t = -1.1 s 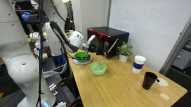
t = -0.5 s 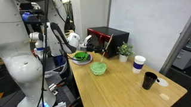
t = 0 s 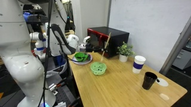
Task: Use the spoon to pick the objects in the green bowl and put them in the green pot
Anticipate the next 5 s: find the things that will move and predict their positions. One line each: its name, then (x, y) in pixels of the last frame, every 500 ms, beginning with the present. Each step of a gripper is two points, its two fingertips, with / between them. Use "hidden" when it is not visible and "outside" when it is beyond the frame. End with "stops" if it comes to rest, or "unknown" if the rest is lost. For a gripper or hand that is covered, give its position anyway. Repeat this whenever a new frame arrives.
wooden spoon: (105, 48) (105, 48) (104, 47) (103, 46) (103, 45) (102, 44) (101, 44) (102, 47) (105, 46) (107, 46) (110, 52)
gripper: (106, 49)/(106, 50) (105, 48)/(105, 49) (105, 47)/(105, 47) (104, 46)/(104, 46) (103, 45)/(103, 45) (102, 44)/(102, 44) (102, 44)/(102, 43) (103, 47)/(103, 47) (105, 47)/(105, 48) (107, 46)/(106, 47) (109, 52)/(108, 53)

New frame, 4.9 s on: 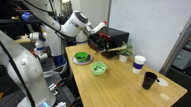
wooden spoon: (110, 50) (108, 61) (108, 65) (107, 68) (107, 71) (109, 72) (109, 74) (110, 76) (110, 77) (110, 78) (110, 79)
gripper: (109, 50)/(108, 52) (108, 59)/(106, 60) (107, 66)/(104, 67) (107, 68)/(104, 67) (112, 68)/(110, 67) (113, 72)/(111, 70) (113, 74)/(111, 72) (113, 75)/(111, 74) (112, 77)/(111, 76) (113, 78)/(110, 76) (115, 71)/(107, 68)

